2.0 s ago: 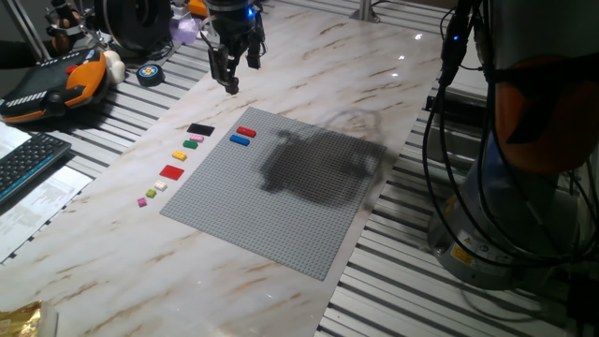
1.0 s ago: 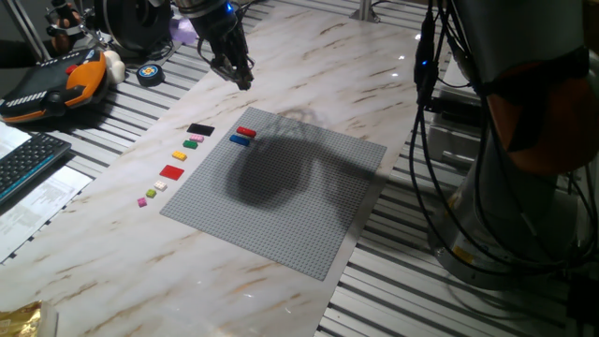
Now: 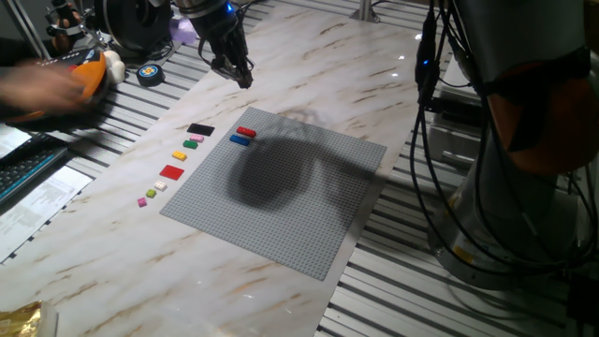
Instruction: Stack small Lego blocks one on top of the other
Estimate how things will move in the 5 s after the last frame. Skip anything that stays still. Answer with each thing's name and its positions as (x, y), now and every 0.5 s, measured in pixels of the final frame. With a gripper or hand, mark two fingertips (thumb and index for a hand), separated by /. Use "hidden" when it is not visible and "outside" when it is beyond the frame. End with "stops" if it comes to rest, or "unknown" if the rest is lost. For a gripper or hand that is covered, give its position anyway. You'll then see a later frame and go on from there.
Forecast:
black flat Lego plate: (201, 129) (195, 124) (174, 129) (139, 122) (105, 115) (95, 111) (108, 111) (146, 116) (175, 118) (190, 115) (205, 111)
human hand: (79, 97)/(85, 88) (185, 124)/(191, 122) (171, 134)/(175, 135) (136, 128)/(138, 127) (101, 121)/(100, 119) (91, 114)/(90, 116) (103, 109)/(103, 116) (139, 114)/(139, 120) (165, 115)/(165, 122) (178, 114)/(178, 119) (190, 112)/(191, 116)
gripper: (246, 83)/(246, 83) (246, 83)/(246, 83) (246, 83)/(246, 83) (246, 83)/(246, 83) (245, 83)/(245, 83) (245, 84)/(245, 84) (241, 88)/(241, 88) (227, 95)/(229, 93) (213, 105)/(220, 95) (207, 111)/(215, 100) (204, 117)/(215, 102)

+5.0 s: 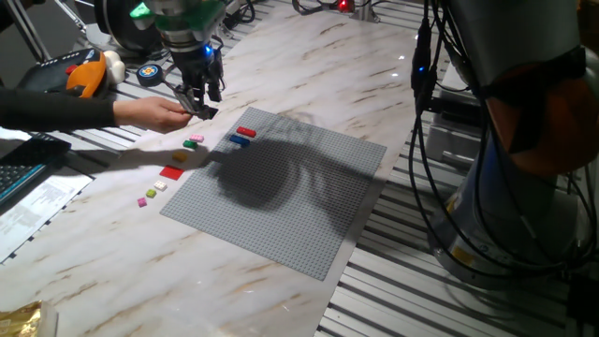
black flat Lego plate: (205, 111) (208, 109) (210, 111) (212, 111) (214, 110) (215, 110) (225, 107) (231, 110) (235, 117) (238, 124) (240, 130)
human hand: (190, 112)/(191, 116) (190, 113)/(190, 117) (193, 114)/(191, 118) (181, 112)/(180, 117) (148, 106)/(150, 113) (115, 100)/(121, 110) outside outside outside outside outside
gripper: (204, 117)/(215, 102) (203, 119)/(215, 104) (204, 120)/(214, 106) (205, 119)/(212, 109) (205, 119)/(212, 109) (208, 118)/(214, 108) (219, 114)/(226, 105) (227, 116)/(234, 107) (235, 125)/(242, 115) (236, 133)/(243, 124) (237, 135)/(243, 125)

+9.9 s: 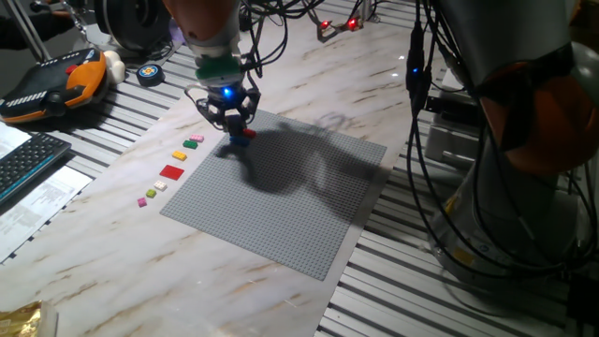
black flat Lego plate: (235, 125) (237, 125) (239, 129) (241, 132) stops
gripper: (229, 130)/(242, 127) (230, 128)/(244, 127) (234, 130)/(246, 130) (239, 130)/(251, 132) (241, 132)/(252, 135) stops

